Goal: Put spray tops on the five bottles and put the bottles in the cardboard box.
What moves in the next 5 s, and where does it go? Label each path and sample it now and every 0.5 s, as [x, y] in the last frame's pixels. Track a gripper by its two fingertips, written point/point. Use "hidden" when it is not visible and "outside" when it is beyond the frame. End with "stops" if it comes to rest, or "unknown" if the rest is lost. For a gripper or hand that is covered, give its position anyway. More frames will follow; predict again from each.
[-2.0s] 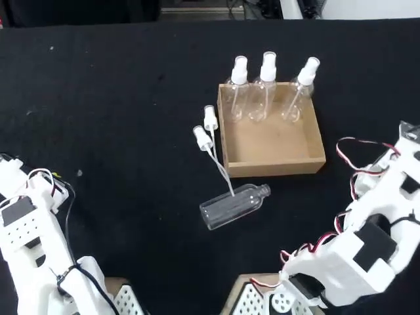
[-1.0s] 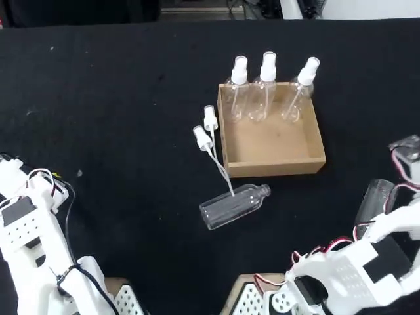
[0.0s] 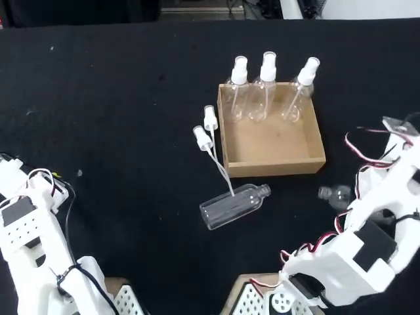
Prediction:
clear plastic bottle: [354, 200] [354, 204] [353, 208] [354, 210] [360, 203] [370, 207] [370, 201] hidden [384, 176] [389, 151] [388, 146]
right gripper: [367, 194]/[387, 213] [365, 203]/[380, 208] [362, 213]/[374, 203] [359, 220]/[371, 199] [357, 213]/[377, 198] [360, 206]/[381, 197] [359, 201]/[381, 193] [366, 189]/[387, 186] [377, 173]/[398, 177] [379, 139]/[401, 147] [379, 128]/[401, 140]

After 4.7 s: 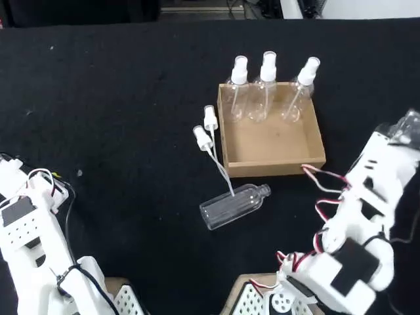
clear plastic bottle: [390, 142] [386, 149] [382, 156] [381, 163] [382, 168] [383, 174] [383, 174] [382, 173] [381, 172] [381, 169] [377, 167]
right gripper: [381, 125]/[402, 136] [378, 130]/[400, 143] [376, 135]/[399, 150] [375, 140]/[401, 158] [375, 146]/[408, 166] [376, 152]/[415, 175] [380, 150]/[413, 173] [380, 150]/[407, 172] [377, 151]/[403, 170] [377, 150]/[401, 167] [374, 146]/[398, 163]

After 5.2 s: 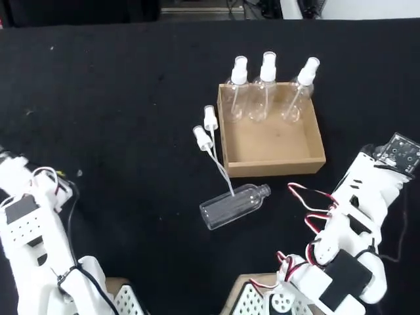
clear plastic bottle: [375, 167] [386, 171] [359, 182] [353, 189] [349, 194] stops
white spray top with tube: [210, 152] [210, 152] [210, 152] [210, 152] [211, 152] [210, 153] [202, 158] [172, 164] [128, 169] [96, 174] [84, 177]
left gripper: [43, 183]/[62, 176] [102, 167]/[132, 161] [165, 151]/[200, 153] [183, 146]/[217, 145] [192, 143]/[219, 139] [194, 140]/[210, 135] [195, 139]/[205, 133] [170, 142]/[182, 138] [130, 148]/[142, 145] [99, 160]/[112, 160] [88, 172]/[99, 175]
right gripper: [371, 144]/[396, 161] [374, 150]/[404, 164] [345, 161]/[374, 176] [342, 167]/[369, 182] [338, 172]/[364, 188] stops

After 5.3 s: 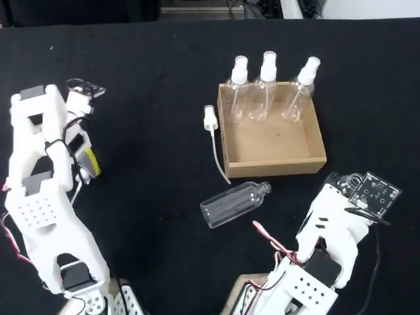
clear plastic bottle: [345, 194] [345, 194] [323, 190] [267, 180] [211, 171] [178, 166] [179, 169] [179, 171] stops
white spray top with tube: [81, 179] [78, 179] [73, 167] [65, 137] [57, 107] [75, 89] [132, 89] [160, 94] [149, 106] [153, 106] [158, 106]
left gripper: [83, 173]/[95, 176] [80, 176]/[92, 178] [71, 162]/[85, 163] [56, 122]/[74, 120] [41, 82]/[63, 77] [56, 57]/[82, 53] [118, 56]/[146, 55] [147, 62]/[177, 63] [131, 75]/[161, 77] [135, 74]/[165, 77] [139, 73]/[169, 77]
right gripper: [333, 173]/[360, 188] [333, 172]/[360, 188] [310, 170]/[337, 181] [251, 164]/[278, 164] [193, 158]/[220, 146] [158, 156]/[185, 137] [158, 159]/[186, 141] [159, 161]/[187, 143] stops

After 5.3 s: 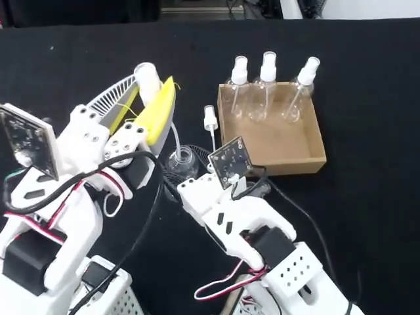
clear plastic bottle: [179, 173] [180, 173] [180, 173] [180, 173] [179, 173] [185, 169] [230, 143] [256, 127] [252, 128] [249, 128] [248, 128]
white spray top with tube: [161, 106] [167, 117] [173, 127] [180, 146] [183, 153] [189, 149] [235, 124] [260, 109] [255, 109] [251, 109] [250, 109]
left gripper: [142, 72]/[172, 77] [151, 86]/[181, 91] [161, 99]/[189, 106] [166, 108]/[202, 118] [144, 108]/[186, 119] [108, 102]/[154, 108] [95, 110]/[136, 111] [104, 127]/[138, 125] [110, 136]/[141, 133] [112, 140]/[142, 136] [112, 141]/[142, 137]
right gripper: [159, 163]/[187, 145] [159, 164]/[188, 145] [160, 164]/[188, 146] [160, 164]/[188, 146] [159, 164]/[187, 145] [165, 160]/[195, 143] [210, 126]/[246, 120] [236, 106]/[273, 105] [234, 108]/[269, 106] [232, 110]/[266, 108] [231, 111]/[264, 109]

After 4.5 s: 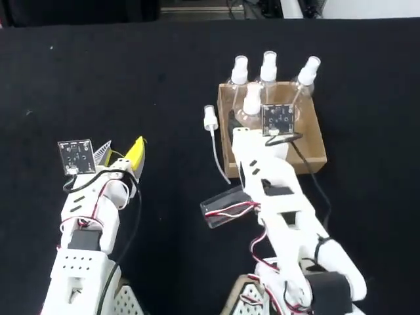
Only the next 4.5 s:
clear plastic bottle: [249, 128] [248, 128] [247, 128] [246, 129] [241, 130] [242, 133] stops
white spray top with tube: [251, 109] [250, 109] [249, 110] [248, 110] [241, 112] stops
right gripper: [232, 110]/[266, 108] [231, 111]/[264, 109] [229, 113]/[263, 109] [228, 114]/[262, 110] [223, 116]/[258, 112] [220, 121]/[264, 114] [223, 120]/[267, 114] [230, 130]/[274, 125] [242, 144]/[287, 148] [243, 162]/[283, 171]

